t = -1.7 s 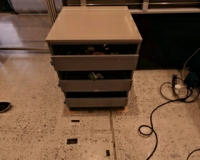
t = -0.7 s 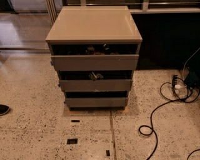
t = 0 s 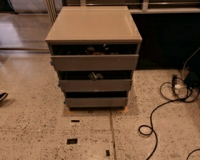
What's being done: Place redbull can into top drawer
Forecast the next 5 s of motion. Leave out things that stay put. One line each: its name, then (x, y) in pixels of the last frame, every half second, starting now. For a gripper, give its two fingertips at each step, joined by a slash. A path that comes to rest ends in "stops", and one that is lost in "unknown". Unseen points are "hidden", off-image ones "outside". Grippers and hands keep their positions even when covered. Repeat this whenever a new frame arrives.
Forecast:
robot gripper: outside outside outside outside outside outside outside (164, 92)/(166, 87) (138, 83)/(140, 80) (125, 79)/(126, 76) (126, 78)/(127, 75)

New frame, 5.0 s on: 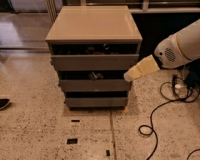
robot gripper: (126, 78)/(127, 75) (125, 73)/(126, 70) (120, 70)/(121, 68) (112, 68)/(113, 66) (105, 67)/(106, 64) (97, 57)/(98, 55) (96, 54)/(97, 52) (103, 58)/(103, 56) (112, 65)/(113, 63) (120, 70)/(121, 68) (123, 76)/(124, 74)

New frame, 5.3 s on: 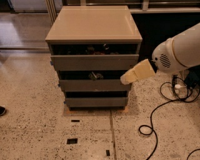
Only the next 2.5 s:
robot gripper: (122, 81)/(123, 78) (120, 90)/(121, 87) (117, 97)/(117, 93) (116, 94)/(117, 91) stops

